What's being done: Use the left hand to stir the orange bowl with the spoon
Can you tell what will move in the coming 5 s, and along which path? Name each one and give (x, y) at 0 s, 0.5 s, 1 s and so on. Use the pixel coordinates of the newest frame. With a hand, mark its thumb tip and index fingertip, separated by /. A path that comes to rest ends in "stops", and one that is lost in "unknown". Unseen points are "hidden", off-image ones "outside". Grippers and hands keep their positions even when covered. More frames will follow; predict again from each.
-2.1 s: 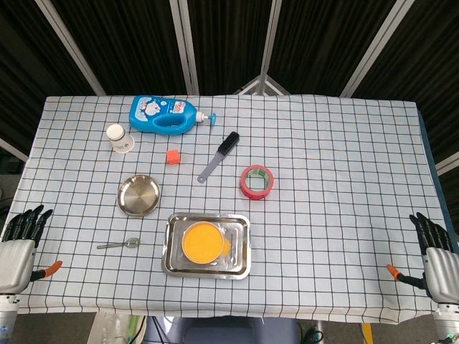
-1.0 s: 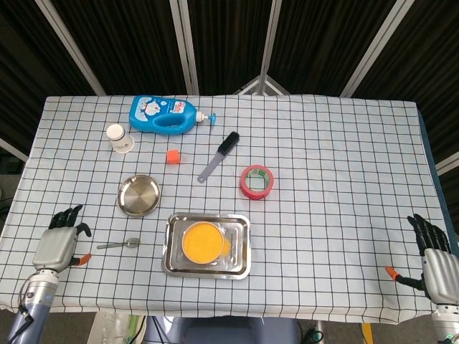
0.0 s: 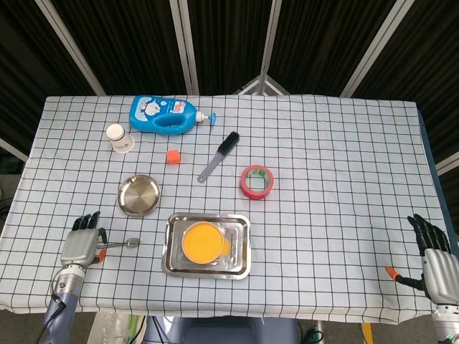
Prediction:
metal spoon: (120, 244) (120, 244) (120, 245) (123, 244) (131, 236) (148, 226) (172, 227) (188, 237) (191, 239) stops
left robot hand: (105, 250)/(105, 243) (107, 249)/(108, 244) (106, 249)/(107, 244) (108, 248)/(108, 244) (116, 236)/(117, 232) (136, 227)/(137, 222) (160, 230)/(163, 221) (176, 247)/(180, 226) (162, 240)/(168, 202) (155, 236)/(159, 216) (167, 239)/(173, 224)

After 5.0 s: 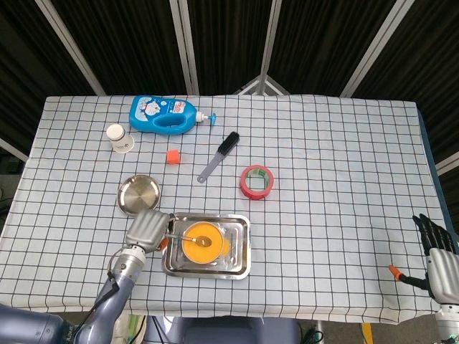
metal spoon: (191, 239) (191, 239) (191, 239) (191, 239) (191, 239) (191, 240) (190, 236) (191, 227) (194, 224) hidden hidden
left robot hand: (167, 239)/(173, 224) (172, 240)/(177, 229) (176, 241)/(180, 232) (177, 241)/(180, 234) (177, 241)/(180, 235) (177, 240)/(180, 235) (178, 235)/(181, 229) (181, 224)/(188, 219) (188, 220)/(202, 217) (187, 219)/(206, 220) (186, 217)/(206, 221)

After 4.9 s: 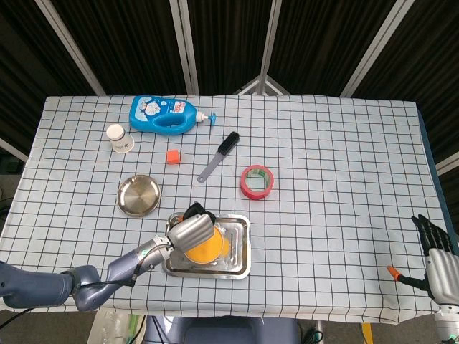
left robot hand: (186, 217)/(206, 221) (190, 221)/(209, 225) (201, 232)/(219, 237) (195, 228)/(213, 232) (188, 221)/(206, 224) (193, 223)/(211, 228) (195, 226)/(213, 231) (187, 224)/(206, 228) (196, 233)/(215, 238) (193, 229)/(210, 232) (184, 223)/(201, 226)

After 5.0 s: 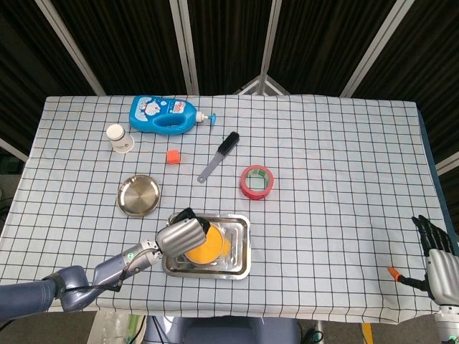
left robot hand: (184, 223)/(201, 226) (191, 224)/(209, 227) (190, 225)/(208, 229) (185, 222)/(203, 226) (181, 214)/(199, 218) (185, 224)/(203, 228) (195, 225)/(212, 230) (186, 222)/(204, 225) (186, 215)/(204, 219) (189, 221)/(209, 226) (187, 223)/(207, 229)

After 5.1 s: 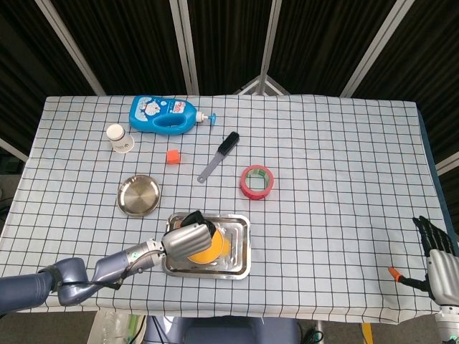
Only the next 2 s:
metal spoon: hidden (183, 211) (138, 196) (126, 197) (125, 198)
left robot hand: (186, 224)/(207, 229) (176, 205)/(185, 202) (127, 195)/(131, 188) (114, 198)/(117, 192) (112, 199)/(115, 193)

